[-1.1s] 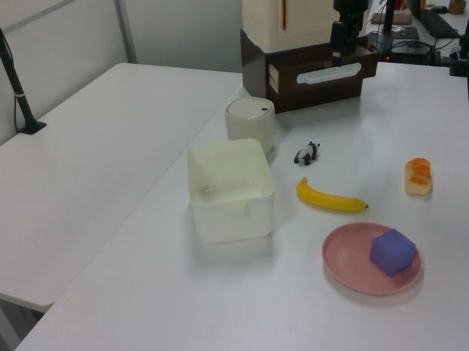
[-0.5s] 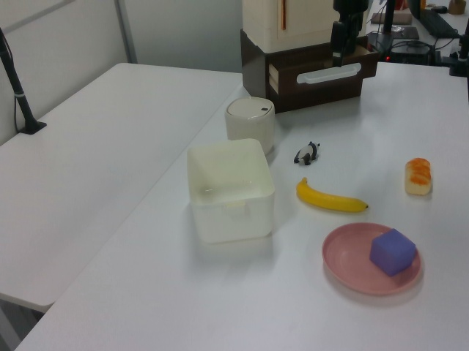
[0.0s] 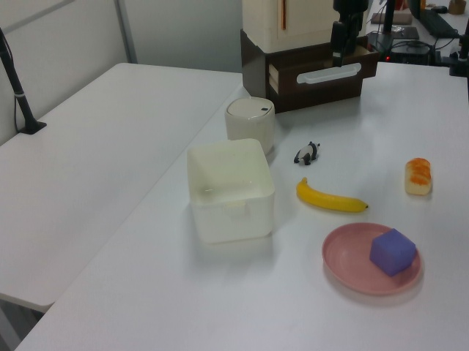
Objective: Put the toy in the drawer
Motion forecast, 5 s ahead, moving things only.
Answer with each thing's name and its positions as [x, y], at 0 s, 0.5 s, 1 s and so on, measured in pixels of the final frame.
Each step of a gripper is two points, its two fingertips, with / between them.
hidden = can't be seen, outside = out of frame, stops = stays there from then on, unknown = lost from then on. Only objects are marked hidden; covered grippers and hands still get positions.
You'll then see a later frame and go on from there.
gripper: [349, 52]/[337, 65] [349, 52]/[337, 65] [349, 53]/[337, 66] [349, 53]/[337, 67] [349, 55]/[337, 68] [345, 66]/[335, 80] [334, 88]/[325, 103] [322, 105]/[322, 121] [310, 122]/[324, 137] [306, 135]/[322, 150] [309, 146]/[315, 152]

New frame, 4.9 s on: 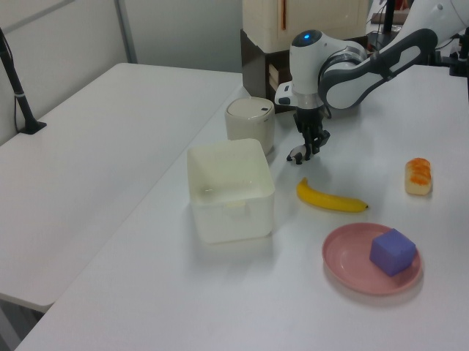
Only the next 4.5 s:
black and white toy panda: [301, 153] [302, 137] [315, 90] [324, 49] [329, 56] hidden hidden hidden hidden hidden
gripper: [309, 146]/[316, 152] [311, 132]/[316, 138] [327, 90]/[331, 96] [340, 47]/[341, 53] [339, 40]/[339, 48] [331, 39]/[333, 56] [327, 52]/[328, 68] [325, 59]/[319, 77] [328, 64]/[317, 79] [340, 59]/[327, 75]

